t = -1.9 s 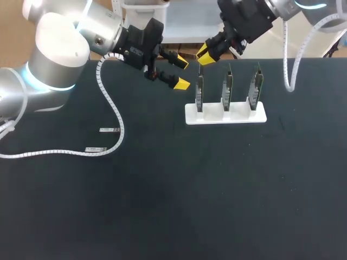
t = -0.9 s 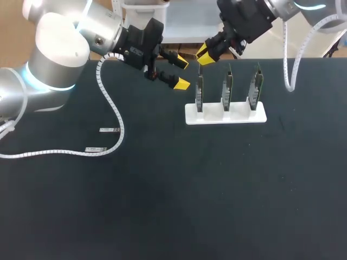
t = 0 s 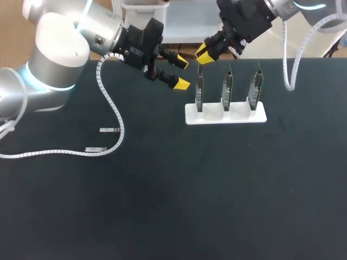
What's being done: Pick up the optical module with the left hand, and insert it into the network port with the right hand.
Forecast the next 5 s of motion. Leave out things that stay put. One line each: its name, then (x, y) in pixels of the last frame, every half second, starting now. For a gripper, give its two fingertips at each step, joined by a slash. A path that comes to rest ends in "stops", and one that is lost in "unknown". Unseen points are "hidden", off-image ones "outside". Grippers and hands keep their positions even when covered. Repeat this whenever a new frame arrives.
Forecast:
silver optical module: (200, 66) (200, 66) (202, 65) (202, 65) (201, 66) (201, 68) (201, 71) (201, 73) (201, 75) stops
robot's right gripper: (199, 60)/(198, 56) (200, 60)/(199, 57) (200, 59)/(199, 55) (200, 59)/(199, 55) (200, 60)/(199, 57) (199, 62)/(199, 58) (199, 64)/(198, 61) (199, 67)/(198, 64) (199, 69)/(197, 61) (208, 69)/(204, 50) (214, 68)/(211, 53)

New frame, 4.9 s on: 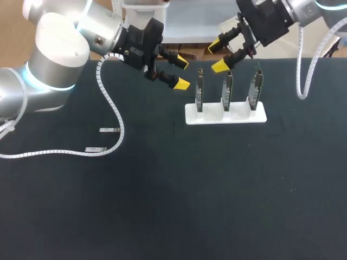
robot's right gripper: (214, 68)/(211, 51) (213, 61)/(213, 57) (205, 61)/(205, 61) (202, 62)/(202, 62) (200, 65)/(200, 65) (198, 66)/(198, 66) (198, 68)/(198, 68) (198, 68)/(198, 68) (198, 69)/(198, 68) (197, 66)/(197, 66) (210, 55)/(210, 55)

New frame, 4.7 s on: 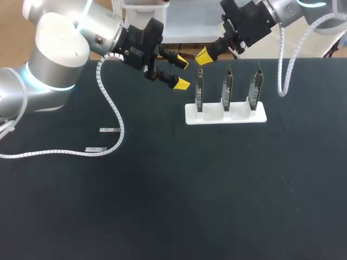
robot's left gripper: (186, 67)/(187, 85) (186, 67)/(187, 85) (186, 67)/(187, 85) (186, 67)/(187, 85) (186, 67)/(187, 85) (186, 67)/(187, 85) (186, 67)/(187, 85) (186, 67)/(187, 85) (178, 59)/(177, 82) (141, 67)/(137, 92) (119, 92)/(113, 116)
robot's right gripper: (198, 61)/(198, 60) (221, 56)/(221, 56) (243, 60)/(243, 60) (246, 62)/(246, 62) (245, 64)/(245, 64) (243, 63)/(243, 63) (244, 67)/(240, 59) (247, 73)/(238, 55) stops

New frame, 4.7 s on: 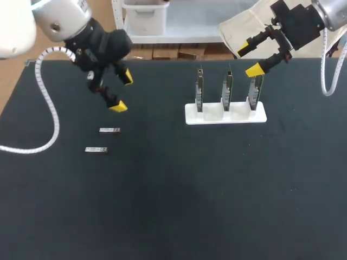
robot's left gripper: (130, 82)/(125, 107) (124, 82)/(120, 106) (122, 83)/(118, 108) (119, 93)/(111, 120) (105, 112)/(97, 139) (105, 114)/(96, 140) (105, 118)/(98, 142) (101, 119)/(96, 142) (103, 118)/(99, 141) (107, 119)/(102, 142) (107, 121)/(103, 144)

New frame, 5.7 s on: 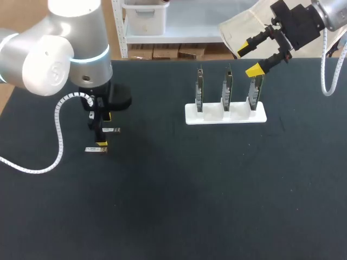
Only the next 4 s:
silver optical module: (110, 130) (110, 130) (110, 130) (110, 130) (110, 131) (113, 115) (116, 94) (116, 91) (134, 63)
robot's left gripper: (107, 121)/(103, 144) (107, 123)/(103, 145) (106, 124)/(102, 146) (104, 126)/(102, 142) (103, 132)/(102, 135) (107, 120)/(107, 124) (111, 94)/(111, 97) (109, 96)/(109, 99) (129, 67)/(129, 71)

